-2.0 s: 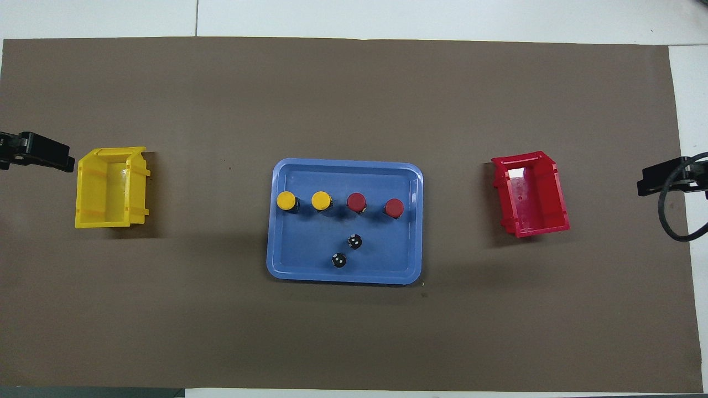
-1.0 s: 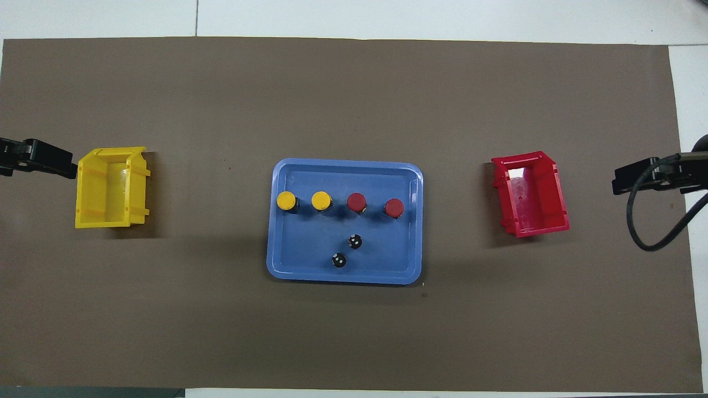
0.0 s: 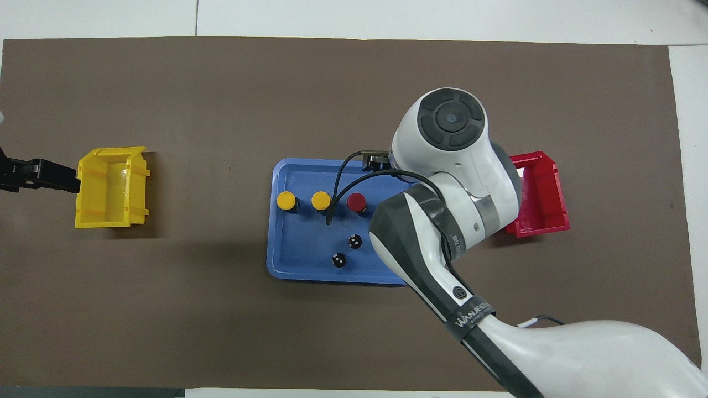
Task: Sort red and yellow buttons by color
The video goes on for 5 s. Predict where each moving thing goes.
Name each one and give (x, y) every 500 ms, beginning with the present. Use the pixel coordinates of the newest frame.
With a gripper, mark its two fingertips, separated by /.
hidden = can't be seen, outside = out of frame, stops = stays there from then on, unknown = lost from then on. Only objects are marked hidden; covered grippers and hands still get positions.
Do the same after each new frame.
red button: hidden (393, 208) hidden hidden (429, 185) hidden hidden hidden hidden (535, 210) hidden
yellow button: (287, 201) (287, 201) (287, 201) (287, 201) (287, 201) (287, 201) (287, 201) (287, 201) (280, 199) (232, 187) (111, 170)
robot's left gripper: (72, 186)/(16, 186) (75, 190)/(18, 190) (77, 191)/(21, 191) (79, 188)/(23, 188) (178, 176)/(127, 177) (281, 187)/(243, 190) (286, 192)/(254, 194) (292, 196)/(261, 197) (294, 198)/(275, 199) (246, 182)/(226, 183) (99, 166)/(78, 168)
robot's right gripper: (420, 174)/(376, 171) (413, 194)/(372, 192) (411, 203)/(380, 202) (404, 205)/(386, 204) (466, 180)/(445, 180) (581, 179)/(560, 182) (556, 194)/(537, 198) (543, 205)/(525, 209) (557, 205)/(529, 213) (561, 164)/(522, 172) (423, 172)/(386, 169)

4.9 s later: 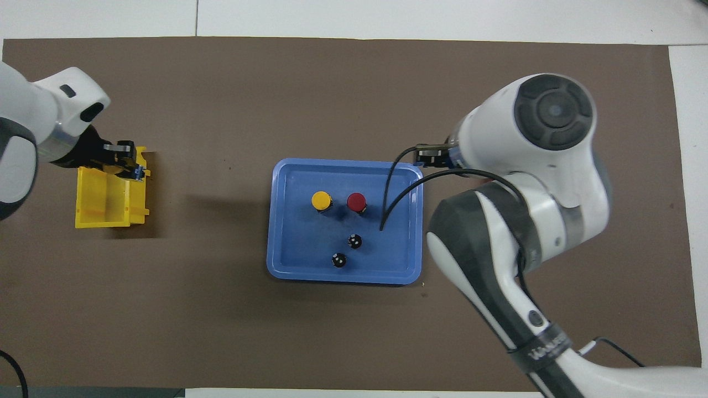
red button: (356, 202) hidden hidden hidden hidden hidden hidden (537, 177) (530, 177) stops
yellow button: (123, 168) (80, 177) (103, 197) (106, 197) (106, 197) (106, 197) (106, 197) (106, 197) (106, 197) hidden (106, 197)
yellow button: (322, 201) (322, 201) (322, 201) (322, 201) (322, 201) (322, 201) (322, 201) (322, 201) hidden (245, 166) (118, 145)
robot's left gripper: (127, 165)/(105, 165) (84, 173)/(63, 174) (108, 193)/(90, 194) (115, 195)/(93, 195) (89, 179)/(52, 180) (221, 169)/(179, 177) (307, 189)/(270, 196) (333, 195)/(298, 201) (327, 195)/(309, 199) (263, 163)/(243, 168) (118, 140)/(97, 142)
robot's right gripper: (460, 162)/(422, 161) (375, 192)/(341, 190) (368, 198)/(337, 197) (366, 198)/(348, 197) (443, 155)/(422, 154) (555, 160)/(535, 163) (551, 165)/(533, 170) (542, 171)/(525, 176) (534, 174)/(517, 178) (545, 170)/(517, 178) (613, 161)/(564, 174)

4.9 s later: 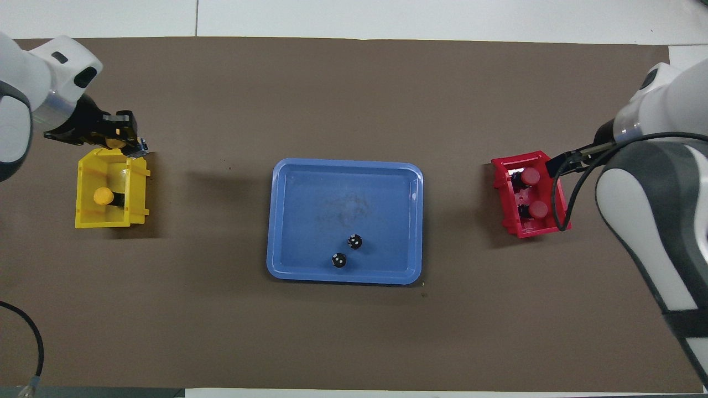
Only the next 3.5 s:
yellow button: (123, 144) (104, 149) (106, 158) (107, 165) stops
robot's left gripper: (143, 140)/(122, 143) (109, 145)/(89, 147) (105, 155)/(86, 154) (116, 168)/(98, 166) (119, 168)/(92, 166) (116, 165)/(87, 163) (105, 154)/(62, 154) (74, 147)/(20, 145)
robot's right gripper: (586, 159)/(547, 170) (684, 176)/(624, 187) (704, 173)/(644, 179) outside/(650, 184) stops

